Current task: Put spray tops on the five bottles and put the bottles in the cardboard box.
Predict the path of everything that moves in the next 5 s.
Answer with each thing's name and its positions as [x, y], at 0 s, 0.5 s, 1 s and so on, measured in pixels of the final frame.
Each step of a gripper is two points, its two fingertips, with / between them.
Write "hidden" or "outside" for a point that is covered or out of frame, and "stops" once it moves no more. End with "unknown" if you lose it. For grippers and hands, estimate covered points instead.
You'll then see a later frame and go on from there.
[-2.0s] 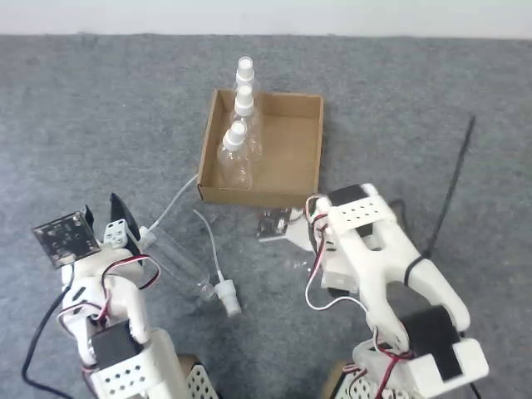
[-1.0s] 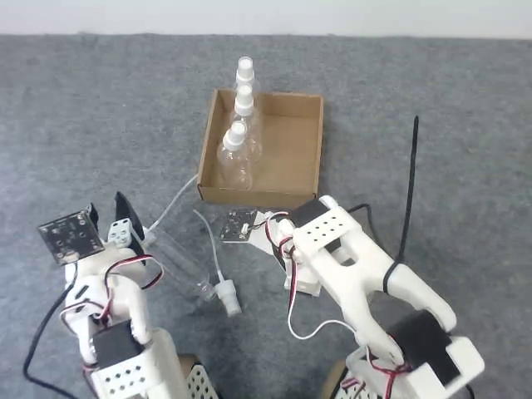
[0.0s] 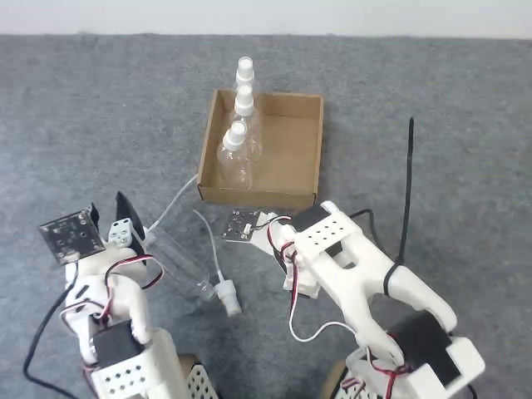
left gripper: [91, 203]/[118, 192] [91, 203]/[118, 192] [91, 203]/[118, 192] [91, 203]/[118, 192] [92, 202]/[118, 192] [90, 195]/[118, 188] [108, 197]/[137, 201] [141, 208]/[168, 228] [175, 249]/[182, 281] [199, 270]/[197, 304] [218, 276]/[211, 312]
right gripper: [313, 285]/[322, 250] [306, 275]/[320, 242] [303, 271]/[323, 239] [301, 269]/[326, 238] [308, 253]/[340, 226] [319, 231]/[355, 211] [334, 219]/[373, 205] [352, 209]/[393, 202] [373, 204]/[413, 202] [382, 203]/[422, 204] [382, 202]/[421, 204]

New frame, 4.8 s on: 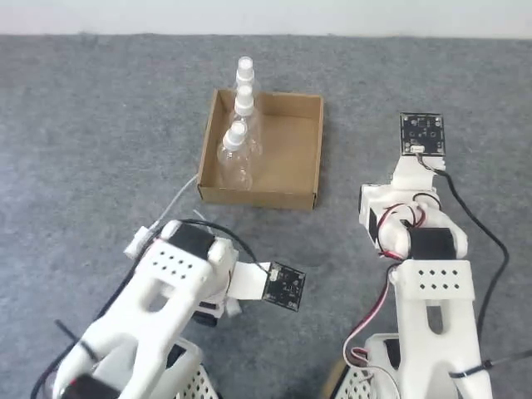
clear plastic bottle: hidden hidden hidden hidden hidden hidden hidden [380, 198] [359, 206] [340, 216] [318, 224]
white spray top with tube: [221, 278] [225, 283] [241, 284] [249, 293] [261, 279] [239, 243] hidden hidden [208, 137] [192, 122] [211, 123]
clear plastic bottle: hidden hidden [182, 260] [182, 263] [145, 293] [176, 271] [182, 267] stops
left gripper: [214, 276]/[205, 313] [223, 277]/[220, 310] [242, 284]/[240, 313] [257, 297]/[254, 312] [266, 280]/[264, 297] [245, 240]/[248, 257] [230, 211]/[240, 223] [234, 179]/[251, 187] [205, 137]/[231, 142] [179, 114]/[212, 112] [193, 114]/[230, 108]
right gripper: [382, 203]/[421, 204] [382, 201]/[421, 203] [382, 201]/[421, 203] [382, 201]/[421, 203] [382, 201]/[421, 203] [382, 201]/[421, 203] [382, 201]/[421, 203] [362, 192]/[403, 187] [334, 199]/[376, 187] [314, 210]/[354, 191] [294, 221]/[330, 199]

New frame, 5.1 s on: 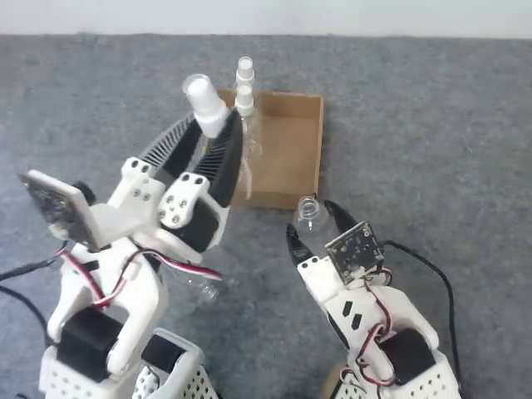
clear plastic bottle: [313, 226] [310, 221] [308, 220] [307, 221] [305, 222] [303, 223] [306, 221] [309, 219] [312, 217] [316, 213] [314, 212]
white spray top with tube: [217, 125] [244, 123] [270, 131] [278, 137] [275, 137] [273, 137] [274, 142] [276, 146] [281, 153] [298, 167] [299, 173]
left gripper: [198, 115]/[235, 109] [226, 111]/[263, 111] [254, 121]/[289, 122] [262, 127]/[296, 128] [258, 126]/[293, 127] [254, 126]/[289, 126] [257, 130]/[291, 131] [259, 135]/[292, 136] [266, 142]/[298, 145] [284, 157]/[315, 165] [286, 163]/[315, 172]
right gripper: [289, 224]/[325, 200] [285, 219]/[321, 196] [283, 217]/[319, 194] [282, 218]/[317, 194] [280, 220]/[315, 194] [278, 221]/[313, 195] [281, 219]/[317, 194] [284, 217]/[321, 193] [287, 215]/[324, 192] [290, 211]/[326, 186] [288, 210]/[324, 184]

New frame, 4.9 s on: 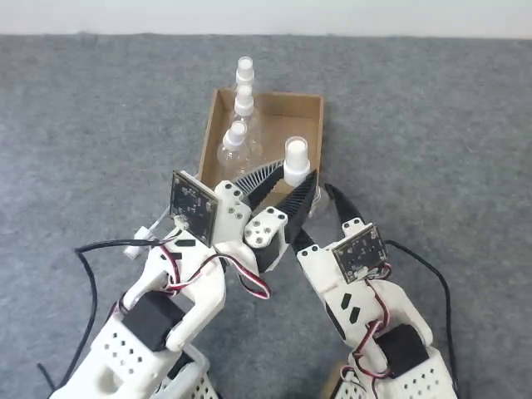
clear plastic bottle: [315, 212] [311, 213] [309, 214] [307, 214] [306, 214] [306, 213] [306, 213] [306, 213] [308, 214] [308, 219] [309, 223]
white spray top with tube: [299, 171] [298, 180] [301, 193] [305, 205] [304, 205] [303, 204] [303, 204] [303, 204] [306, 203] [307, 209] [306, 207]
left gripper: [286, 161]/[316, 170] [284, 170]/[313, 180] [290, 180]/[319, 195] [296, 190]/[325, 210] [296, 185]/[325, 205] [297, 182]/[322, 199] [293, 185]/[323, 206] [265, 166]/[304, 188] [269, 166]/[308, 187] [284, 177]/[321, 201] [273, 170]/[311, 191]

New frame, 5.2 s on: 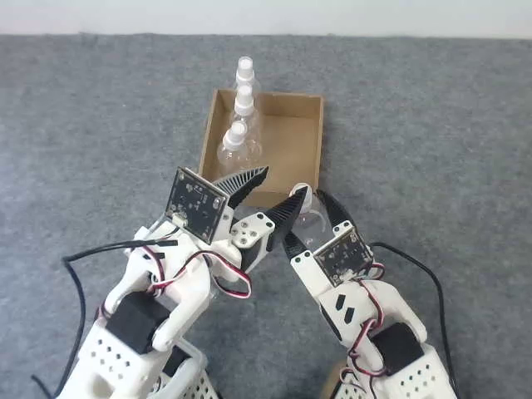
clear plastic bottle: [309, 224] [309, 224] [308, 224] [308, 224] [307, 224] [299, 228] [292, 233] [281, 232] [274, 230] [276, 228] [278, 228]
white spray top with tube: [305, 207] [304, 207] [303, 205] [301, 204] [299, 202] [290, 207] [280, 213] [274, 220] [274, 229] [279, 233] [282, 231]
left gripper: [269, 167]/[307, 187] [265, 170]/[305, 190] [255, 165]/[296, 185] [246, 160]/[287, 180] [236, 155]/[278, 175] [212, 160]/[238, 171] [188, 166]/[198, 168] [217, 178]/[225, 180] [245, 193]/[254, 197] [228, 193]/[236, 197] [187, 178]/[194, 179]
right gripper: [281, 214]/[317, 190] [281, 214]/[317, 189] [281, 214]/[317, 188] [281, 213]/[317, 188] [281, 213]/[318, 187] [272, 219]/[308, 192] [264, 225]/[298, 197] [255, 235]/[287, 204] [251, 242]/[282, 208] [253, 241]/[285, 208] [257, 237]/[288, 207]

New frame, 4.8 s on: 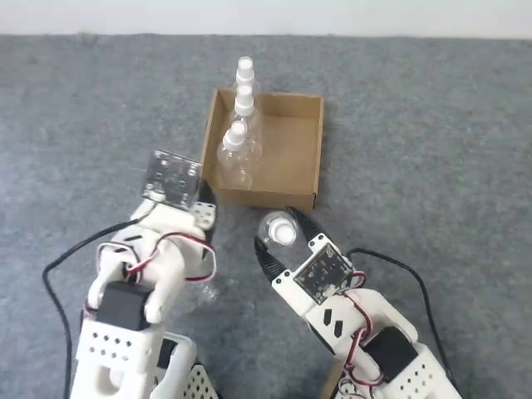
clear plastic bottle: [277, 228] [281, 229] [303, 209] [306, 191] [309, 173] [296, 131] [298, 109] [294, 101] [298, 102] [305, 102] [306, 103]
white spray top with tube: [281, 231] [284, 231] [310, 214] [318, 198] [325, 182] [298, 131] hidden hidden [301, 85] stops
left gripper: [197, 178]/[205, 180] [173, 177]/[179, 178] [154, 184]/[160, 184] [150, 184]/[156, 185] [147, 185]/[153, 185] [140, 186]/[146, 186] [131, 187]/[137, 187] stops
right gripper: [256, 237]/[288, 207] [258, 236]/[289, 206] [278, 212]/[317, 184] [280, 194]/[323, 164] [282, 177]/[329, 144] [265, 131]/[309, 101] [273, 103]/[313, 85] [273, 95]/[309, 82] [278, 97]/[313, 87] [284, 96]/[320, 90] [284, 96]/[322, 91]

